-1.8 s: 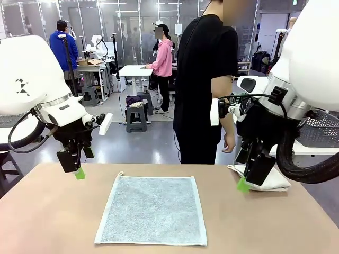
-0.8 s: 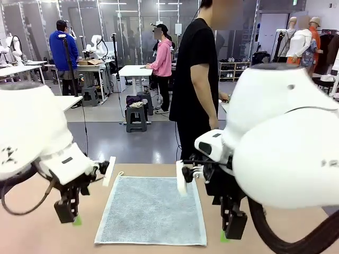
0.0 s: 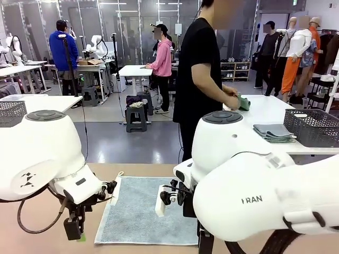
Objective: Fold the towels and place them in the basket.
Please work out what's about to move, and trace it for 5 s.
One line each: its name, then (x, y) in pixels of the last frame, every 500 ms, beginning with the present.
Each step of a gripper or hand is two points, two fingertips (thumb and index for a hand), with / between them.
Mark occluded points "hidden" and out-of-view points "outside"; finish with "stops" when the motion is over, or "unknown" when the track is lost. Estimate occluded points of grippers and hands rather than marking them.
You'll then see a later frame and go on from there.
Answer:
green towel: (240, 103) (241, 104) (243, 101) (245, 99) (243, 102) (250, 103) (266, 102) (277, 105) (262, 114) (257, 114) (255, 113)
hand on the left: (238, 102)/(239, 107) (245, 98)/(246, 102) (248, 101)/(248, 105) (249, 106)/(249, 110) (249, 108)/(248, 114) (263, 98)/(263, 103) (275, 91)/(276, 96) (274, 96)/(273, 102) (252, 116)/(250, 122) (246, 117)/(244, 123) (250, 111)/(248, 116)
hand on the right: (236, 93)/(237, 96) (242, 86)/(244, 88) (244, 79)/(247, 80) (246, 73)/(249, 73) (243, 80)/(245, 82) (251, 82)/(253, 85) (258, 79)/(259, 82) (256, 80)/(258, 83) outside outside outside
robot's left gripper: (81, 239)/(89, 211) (83, 241)/(91, 214) (83, 244)/(92, 217) (84, 253)/(96, 225) (91, 253)/(102, 227) outside/(103, 230) outside/(105, 228) (97, 253)/(106, 228) (100, 248)/(106, 230) (103, 238)/(104, 236) (103, 237)/(104, 235)
robot's right gripper: (201, 225)/outside (199, 228)/outside (200, 226)/outside (201, 229)/outside (202, 234)/outside (202, 235)/outside (201, 236)/outside (201, 239)/outside (201, 241)/outside (200, 247)/(200, 247) (199, 246)/(199, 248)

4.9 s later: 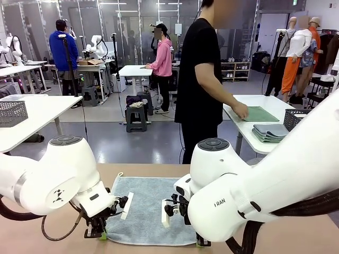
light blue towel: (152, 211) (152, 211) (152, 211) (155, 207) (154, 201) (153, 194) (152, 193) (151, 193) (151, 192) (150, 190) (149, 189)
green towel: (255, 114) (257, 112) (258, 112) (261, 113) hidden hidden hidden (241, 101) hidden hidden hidden
hand on the left: (246, 112)/(245, 118) (263, 104)/(262, 110) (276, 108)/(274, 113) (283, 114)/(281, 120) outside outside outside outside outside outside outside
hand on the right: outside (245, 89)/(247, 92) outside (252, 101)/(254, 105) outside outside outside (235, 87)/(238, 90) (242, 87)/(245, 90) outside outside
robot's left gripper: (103, 237)/(104, 235) (104, 238)/(104, 236) (104, 238)/(104, 236) (110, 220)/(111, 219) (114, 191)/(115, 189) (111, 181)/(111, 179) (107, 180)/(107, 178) (106, 180)/(107, 178) (110, 176)/(111, 175) (111, 171)/(111, 170) (113, 174)/(113, 173)
robot's right gripper: (199, 246)/(199, 248) (198, 245)/(199, 246) (199, 245)/(199, 247) (193, 223)/(193, 225) (187, 196)/(187, 197) (188, 185)/(188, 186) (193, 180)/(194, 181) (193, 180)/(193, 181) (190, 180)/(190, 181) (188, 176)/(188, 176) (188, 177)/(188, 178)

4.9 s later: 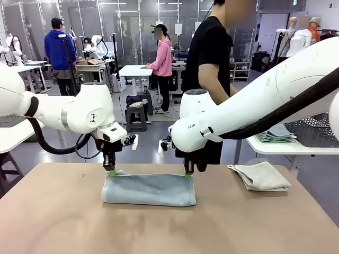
green towel: hidden hidden hidden hidden (242, 111) (245, 110) (256, 109) (271, 115) (275, 126) hidden hidden
hand on the left: outside outside outside outside (242, 111)/(240, 116) (246, 110)/(244, 114) (258, 108)/(259, 111) (276, 116)/(282, 119) (286, 128)/(292, 132) outside outside
robot's left gripper: (112, 174)/(113, 173) (114, 172)/(114, 171) (115, 174)/(116, 171) (116, 172)/(117, 166) (117, 159)/(118, 152) (94, 143)/(97, 135) (77, 135)/(81, 127) (58, 135)/(65, 127) (53, 135)/(62, 128) stops
robot's right gripper: (188, 176)/(188, 177) (188, 176)/(187, 177) (188, 174)/(187, 177) (187, 168)/(186, 177) (195, 157)/(192, 169) (214, 142)/(201, 153) (221, 156)/(201, 162) (221, 156)/(201, 161) (218, 155)/(198, 159) (216, 166)/(191, 167) (208, 191)/(183, 189)

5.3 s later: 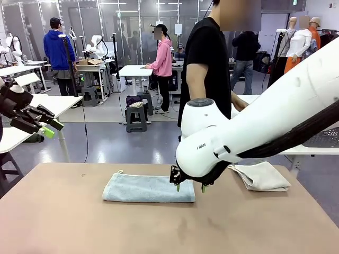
light blue towel: (150, 188) (150, 188) (150, 188) (150, 188) (150, 188) (150, 188) (150, 188) (150, 188) (151, 188) (153, 188) (158, 187)
dark perforated basket: (314, 128) (314, 128) (314, 128) (314, 128) hidden (270, 104) (269, 104) (268, 104) hidden hidden hidden
hand on the left: outside outside outside outside (235, 161)/(230, 166) outside outside outside (282, 135)/(283, 142) (282, 135)/(283, 142) (281, 131)/(282, 138)
hand on the right: (248, 107)/(251, 112) (252, 102)/(254, 107) outside outside outside (248, 92)/(250, 97) (246, 93)/(248, 98) (244, 94)/(246, 99) outside outside outside
robot's right gripper: (202, 191)/(179, 189) (199, 185)/(177, 184) (198, 182)/(177, 180) (198, 183)/(177, 181) (199, 187)/(178, 185) (196, 187)/(179, 185) (196, 185)/(181, 184) (195, 187)/(182, 186) (191, 187)/(186, 186) (191, 185)/(190, 185) (196, 181)/(195, 181)

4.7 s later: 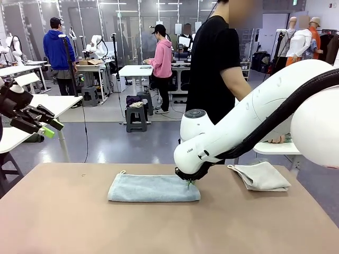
light blue towel: (154, 188) (161, 186) (160, 186) (152, 187) (143, 186) (135, 186) stops
stack of gray and green towels: (273, 133) (272, 128) (274, 121) hidden hidden hidden hidden hidden hidden hidden hidden
hand on the left: (282, 135)/(283, 142) (280, 128)/(281, 135) outside outside outside outside outside outside outside outside outside
robot's right gripper: (191, 185)/(190, 185) (199, 177)/(198, 177) (193, 170)/(192, 170) (169, 167)/(168, 167) (142, 171)/(140, 171) (129, 168)/(128, 168) (131, 171)/(130, 171) (132, 173)/(126, 169) (138, 169)/(127, 163) (170, 173)/(151, 167) (169, 179)/(150, 171)

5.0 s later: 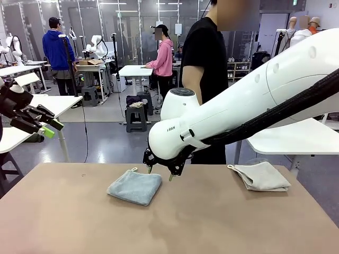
robot's right gripper: (169, 179)/(150, 171) (169, 178)/(150, 171) (169, 178)/(150, 171) (168, 179)/(149, 172) (163, 189)/(145, 180) (164, 194)/(146, 186) (161, 193)/(144, 184) (157, 193)/(144, 186) (152, 191)/(148, 189) (150, 190)/(149, 189) (150, 189)/(148, 188)

